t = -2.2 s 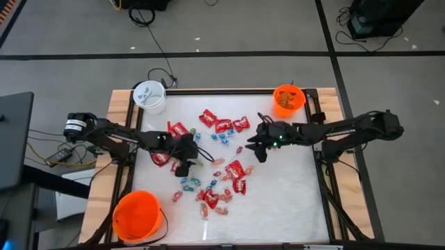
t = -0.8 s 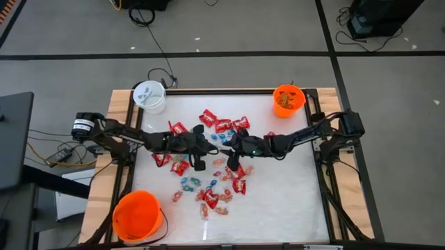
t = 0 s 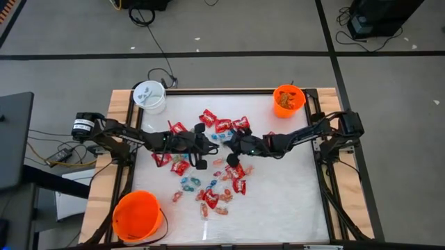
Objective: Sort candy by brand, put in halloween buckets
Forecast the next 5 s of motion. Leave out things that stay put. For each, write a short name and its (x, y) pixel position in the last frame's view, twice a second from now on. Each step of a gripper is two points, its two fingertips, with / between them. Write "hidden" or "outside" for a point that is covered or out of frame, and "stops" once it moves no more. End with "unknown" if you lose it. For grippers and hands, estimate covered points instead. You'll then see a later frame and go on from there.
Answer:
green wrapped candy: (222, 144) (244, 119) hidden hidden hidden hidden hidden hidden hidden hidden hidden
robot's left gripper: (218, 146)/(219, 147) (212, 143)/(213, 146) (213, 141)/(213, 143) (214, 138)/(215, 141) (214, 138)/(214, 140) (213, 138)/(214, 141) (214, 143)/(215, 146) (215, 152)/(216, 155) (216, 160)/(216, 167) (218, 162)/(217, 169) (216, 150)/(217, 155)
robot's right gripper: (224, 143)/(224, 142) (247, 124)/(247, 124) (279, 106)/(279, 106) (287, 103)/(287, 103) (292, 100)/(292, 100) (284, 94)/(289, 92) (270, 115)/(273, 111) (257, 144)/(260, 139) (249, 156)/(252, 151) (246, 153)/(250, 149) (244, 151)/(247, 146)

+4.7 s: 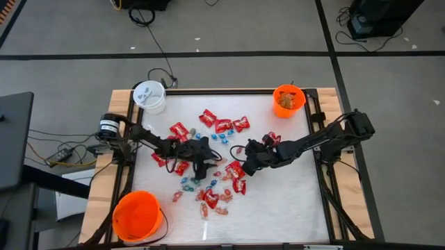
orange wrapped candy: (220, 162) (222, 153) (224, 151) (225, 155) (225, 157) (226, 156) (238, 137) (255, 109) hidden hidden hidden
robot's left gripper: (218, 157)/(218, 165) (217, 151)/(217, 153) (221, 154)/(221, 154) (223, 155)/(223, 155) (223, 154)/(223, 154) (223, 157)/(223, 157) (222, 152)/(222, 160) (221, 145)/(222, 154) (222, 141)/(223, 150) (222, 139)/(223, 148) (224, 143)/(225, 151)
robot's right gripper: (246, 154)/(249, 149) (238, 150)/(242, 146) (236, 152)/(238, 146) (230, 151)/(232, 145) (227, 162)/(228, 155) (226, 160)/(226, 159) (235, 138)/(235, 138) (271, 102)/(271, 102) (287, 101)/(287, 101) (279, 96)/(284, 94) (274, 112)/(278, 108)

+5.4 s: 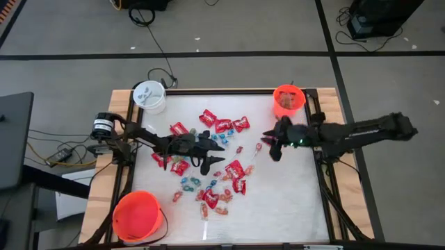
orange wrapped candy: (248, 170) (248, 170) (247, 168) (249, 152) (263, 115) hidden hidden hidden hidden hidden (286, 101)
robot's left gripper: (225, 150)/(225, 159) (225, 145)/(226, 154) (225, 141)/(226, 150) (225, 140)/(226, 149) (225, 140)/(226, 149) (225, 141)/(226, 150) (225, 140)/(226, 149) (226, 138)/(227, 147) (226, 139)/(227, 148) (219, 139)/(221, 148) (205, 132)/(207, 141)
robot's right gripper: (261, 139)/(263, 134) (252, 173)/(251, 167) (247, 173)/(248, 162) (246, 158)/(246, 157) (265, 117)/(266, 117) (286, 96)/(286, 96) (284, 105)/(284, 104) (282, 98)/(287, 96) (263, 102)/(267, 98) (247, 148)/(247, 142) (230, 169)/(228, 163)

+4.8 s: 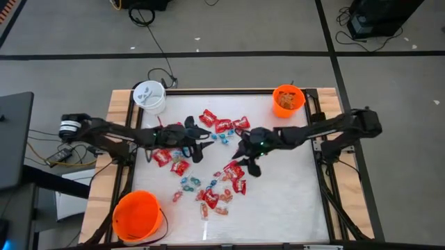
orange wrapped candy: (226, 178) (226, 178) (226, 179) (226, 180) (225, 180) (224, 178) (231, 160) (239, 142) (246, 124) hidden hidden
robot's left gripper: (211, 133)/(213, 142) (202, 134)/(204, 143) (202, 151)/(203, 160) (204, 148)/(206, 157) (205, 147)/(207, 157) (205, 146)/(207, 155) (206, 145)/(208, 154) (209, 143)/(211, 153) (207, 139)/(211, 148) (207, 136)/(210, 145) (206, 136)/(210, 144)
robot's right gripper: (234, 165)/(233, 159) (230, 173)/(228, 166) (227, 175)/(225, 169) (228, 181)/(225, 175) (224, 178)/(223, 176) (224, 181)/(223, 174) (226, 186)/(225, 179) (230, 170)/(230, 170) (250, 127)/(250, 126) (278, 96)/(279, 96) (285, 99)/(287, 97)

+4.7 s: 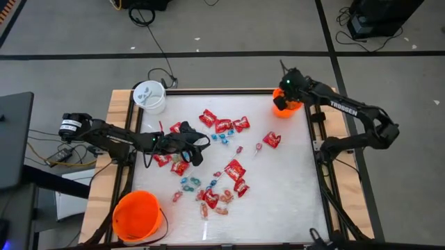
green wrapped candy: (177, 159) (177, 159) (177, 159) hidden hidden hidden (214, 138) (214, 135) (214, 135) (221, 126) hidden
robot's left gripper: (207, 136)/(210, 144) (207, 135)/(210, 144) (196, 137)/(199, 145) (175, 154)/(180, 161) (176, 155)/(178, 158) (200, 148)/(200, 149) (214, 138)/(214, 138) (214, 134)/(214, 134) (215, 134)/(215, 134) (213, 134)/(215, 138) (206, 140)/(208, 144)
robot's right gripper: (286, 93)/(287, 92) (282, 103)/(286, 99) (273, 98)/(279, 94) (261, 102)/(265, 97) (258, 103)/(263, 97) (246, 115)/(248, 108) (229, 133)/(227, 125) (216, 141)/(215, 132) (214, 132)/(214, 127) (216, 128)/(216, 127) (252, 104)/(252, 104)

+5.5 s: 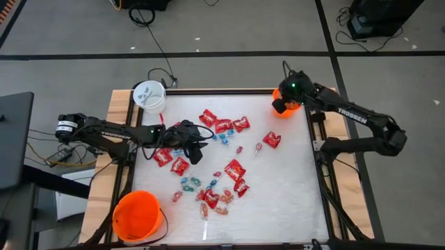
teal wrapped candy: (195, 182) (195, 182) (195, 182) (195, 182) hidden hidden hidden (226, 156) (228, 152) (230, 149) (232, 144)
robot's left gripper: (206, 140)/(208, 144) (207, 139)/(209, 144) (207, 139)/(209, 143) (206, 146)/(207, 151) (200, 179)/(198, 185) (195, 180)/(194, 186) (206, 170)/(206, 171) (227, 155)/(227, 155) (228, 154)/(228, 154) (228, 153)/(228, 157) (221, 150)/(222, 155)
robot's right gripper: (281, 93)/(281, 92) (285, 98)/(285, 97) (281, 96)/(284, 95) (273, 98)/(276, 93) (257, 130)/(258, 124) (256, 134)/(258, 128) (249, 144)/(251, 138) (232, 160)/(232, 154) (229, 152)/(229, 148) (229, 151)/(229, 151) (237, 138)/(237, 138)

